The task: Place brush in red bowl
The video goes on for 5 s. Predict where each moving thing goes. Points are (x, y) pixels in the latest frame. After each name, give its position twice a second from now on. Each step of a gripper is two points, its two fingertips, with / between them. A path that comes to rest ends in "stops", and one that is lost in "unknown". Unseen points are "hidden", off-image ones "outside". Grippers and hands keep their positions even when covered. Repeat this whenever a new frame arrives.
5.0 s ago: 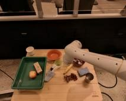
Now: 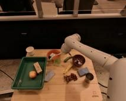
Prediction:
white brush with black bristles: (57, 54) (57, 54) (56, 54) (56, 54) (56, 54) (56, 54) (56, 54) (55, 53) (53, 53) (52, 52) (52, 52)
robot's right gripper: (61, 55)/(61, 54) (61, 54)/(61, 54) (61, 54)/(61, 53) (61, 54)/(60, 53) (60, 54)/(60, 53) (60, 54)/(60, 53) (60, 53)/(60, 53) (59, 53)/(58, 52) (57, 52)/(56, 51) (55, 52)/(55, 51) (57, 55)/(53, 48)

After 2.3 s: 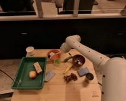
white brush with black bristles: (56, 54) (56, 54) (56, 53) (54, 53) (53, 52) (52, 52) (53, 52) (58, 53) (62, 54) stops
red bowl: (54, 55) (54, 55) (54, 55) (54, 55) (54, 55) (54, 55) (54, 55) (54, 54) (55, 52) stops
robot's right gripper: (60, 54)/(60, 53) (61, 54)/(60, 53) (59, 53)/(59, 52) (57, 52)/(57, 52) (55, 52)/(55, 51) (56, 54)/(54, 49) (58, 56)/(52, 47) stops

